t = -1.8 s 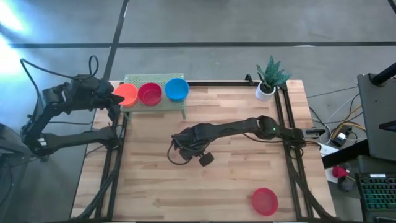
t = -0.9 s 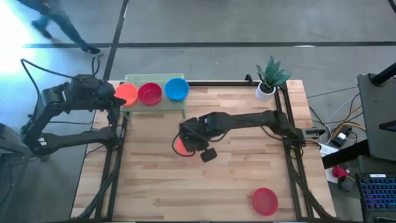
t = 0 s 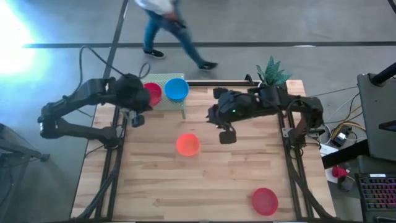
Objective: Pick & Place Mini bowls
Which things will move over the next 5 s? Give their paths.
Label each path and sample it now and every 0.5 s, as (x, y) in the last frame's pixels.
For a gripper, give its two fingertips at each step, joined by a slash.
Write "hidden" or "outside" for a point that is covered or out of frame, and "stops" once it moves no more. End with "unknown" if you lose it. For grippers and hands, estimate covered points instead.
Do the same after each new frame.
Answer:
orange mini bowl: (187, 144) (187, 144) (187, 144) (187, 144) (187, 144) (186, 145) (181, 144) (174, 131) (156, 111) (136, 89) (126, 84)
robot's left gripper: (151, 108)/(151, 108) (161, 118)/(161, 119) (171, 128)/(171, 130) (182, 135)/(182, 137) (183, 133)/(184, 135) (181, 135)/(182, 137) (181, 139)/(181, 139) (173, 127)/(173, 127) (146, 93)/(146, 93) (121, 83)/(121, 83) (112, 85)/(112, 85)
robot's right gripper: (207, 122)/(207, 119) (217, 112)/(217, 109) (223, 110)/(223, 106) stops

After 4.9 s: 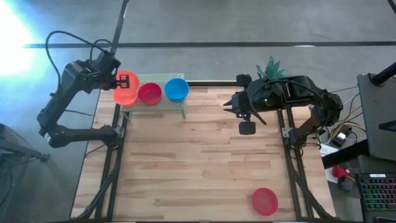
orange mini bowl: (126, 83) (126, 88) (127, 91) (129, 91) (129, 92) stops
robot's left gripper: (112, 82)/(112, 82) (113, 89)/(113, 89) (114, 90)/(114, 90) (118, 89)/(118, 89) (118, 89)/(118, 89) (116, 88)/(119, 89) (115, 86)/(118, 87) (120, 85)/(121, 86) (129, 88)/(129, 88) (142, 98)/(142, 98) (147, 102)/(147, 103)
robot's right gripper: (224, 110)/(224, 106) (224, 110)/(224, 106) (224, 110)/(224, 106) (224, 110)/(224, 106) (224, 110)/(224, 106) (224, 109)/(224, 106) (224, 109)/(224, 106) (228, 111)/(228, 108) (238, 130)/(237, 128) (243, 149)/(243, 146) (254, 166)/(255, 164)

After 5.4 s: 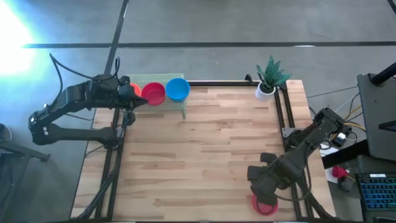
red mini bowl: (265, 201) (265, 201) (265, 201) (264, 201) (258, 203) (243, 199) (222, 178) (207, 150) (198, 123) (198, 101) (199, 96)
robot's left gripper: (147, 102)/(147, 102) (148, 103)/(148, 103) (148, 104)/(148, 104) (148, 103)/(148, 103) (148, 104)/(148, 104) (148, 104)/(148, 104) (148, 104)/(148, 104) (150, 105)/(150, 105) (158, 103)/(158, 106) (172, 96)/(173, 100) (181, 94)/(181, 98)
robot's right gripper: (261, 184)/(261, 181) (257, 197)/(257, 194) (259, 193)/(258, 190) (260, 191)/(259, 188) (256, 193)/(256, 193) (245, 195)/(245, 195) (222, 170)/(222, 170) (210, 137)/(210, 137) (202, 114)/(202, 114) (208, 91)/(208, 91) (210, 85)/(210, 85)

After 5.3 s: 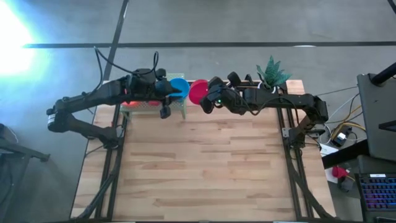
red mini bowl: (200, 92) (200, 91) (199, 89) (199, 88) (198, 87) (198, 87) (195, 87) (188, 85) (160, 83) (152, 87) (153, 91)
robot's left gripper: (181, 92)/(182, 96) (187, 86)/(188, 90) (188, 81)/(190, 85) (188, 80)/(189, 84) (189, 79)/(191, 83) (189, 78)/(191, 80) (189, 78)/(189, 78) (181, 75)/(181, 75) (150, 74)/(150, 74) (143, 78)/(143, 78) (146, 84)/(146, 84)
robot's right gripper: (211, 84)/(211, 84) (209, 82)/(209, 82) (208, 81)/(208, 81) (209, 80)/(209, 80) (209, 80)/(209, 80) (209, 80)/(209, 80) (208, 81)/(209, 80) (203, 79)/(208, 74) (204, 82)/(210, 75) stops

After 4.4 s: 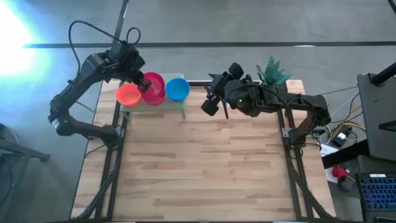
red mini bowl: (152, 85) (153, 91) (153, 92) (153, 95) stops
robot's left gripper: (143, 77)/(143, 77) (146, 82)/(146, 82) (146, 84)/(146, 84) (145, 83)/(148, 85) (146, 83)/(148, 85) (146, 87)/(146, 87) (144, 81)/(144, 81) (128, 78)/(128, 78) (109, 85)/(109, 85) (97, 91)/(97, 91) (89, 96)/(89, 96)
robot's right gripper: (204, 83)/(210, 75) (204, 83)/(209, 75) (204, 83)/(210, 75) (204, 83)/(210, 75) (204, 82)/(210, 75) (204, 83)/(210, 75) (204, 82)/(210, 75) (206, 92)/(206, 91) (222, 102)/(222, 102) (236, 104)/(236, 104) (265, 101)/(265, 101)

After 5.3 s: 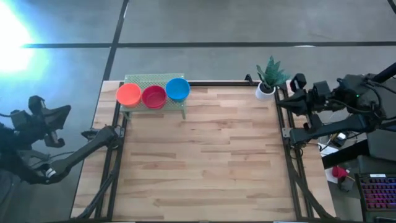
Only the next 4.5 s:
robot's left gripper: (81, 100)/(81, 100) (61, 107)/(61, 107) (62, 106)/(62, 106) (73, 100)/(73, 100) (104, 96)/(104, 96) (130, 100)/(130, 100) (145, 111)/(145, 111) (152, 120)/(152, 120) (151, 129)/(151, 129) (151, 129)/(151, 129)
robot's right gripper: (276, 103)/(276, 103) (292, 103)/(292, 103) (307, 104)/(307, 104) (311, 105)/(311, 105) (290, 112)/(290, 112) (277, 117)/(277, 117) (268, 124)/(268, 124) (259, 131)/(259, 131) (256, 134)/(256, 134) (254, 136)/(254, 136)

